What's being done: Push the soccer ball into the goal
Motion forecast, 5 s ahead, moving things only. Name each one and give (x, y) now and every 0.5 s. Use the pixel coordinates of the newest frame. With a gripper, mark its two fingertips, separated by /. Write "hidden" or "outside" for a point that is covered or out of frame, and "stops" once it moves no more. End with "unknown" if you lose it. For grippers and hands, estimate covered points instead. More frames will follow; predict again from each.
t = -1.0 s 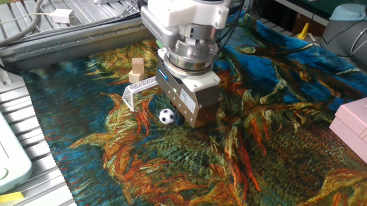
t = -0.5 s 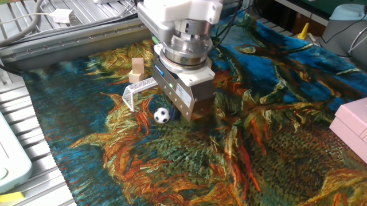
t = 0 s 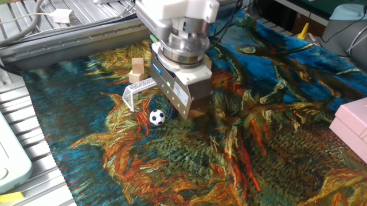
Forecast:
black and white soccer ball: (157, 117) (157, 117) (157, 117) (157, 117) (157, 116) (157, 113) (150, 106) (143, 99) (140, 97) stops
robot gripper: (173, 117)/(171, 115) (179, 129)/(177, 126) (173, 132)/(171, 130) (166, 136)/(164, 133) (163, 133)/(160, 130) (161, 126)/(159, 124) (159, 115)/(156, 113) (156, 106)/(154, 104) (156, 103)/(154, 101) (163, 104)/(161, 102) (174, 100)/(172, 97)

